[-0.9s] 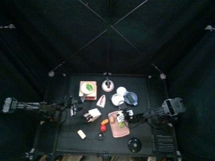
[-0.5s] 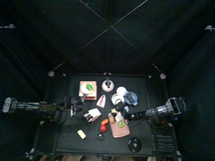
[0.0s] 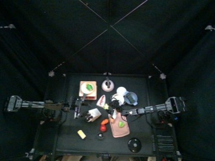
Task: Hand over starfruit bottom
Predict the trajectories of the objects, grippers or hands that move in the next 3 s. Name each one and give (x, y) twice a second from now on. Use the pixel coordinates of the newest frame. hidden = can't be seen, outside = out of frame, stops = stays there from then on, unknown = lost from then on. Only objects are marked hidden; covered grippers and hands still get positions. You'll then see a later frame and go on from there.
yellow-green starfruit piece: (106, 107) (103, 106) (103, 105) stops
robot's left gripper: (88, 111) (93, 106) (95, 106) (98, 104) (100, 103) stops
robot's right gripper: (108, 108) (105, 108) (104, 107) (104, 106) (104, 107) (104, 107) (104, 106)

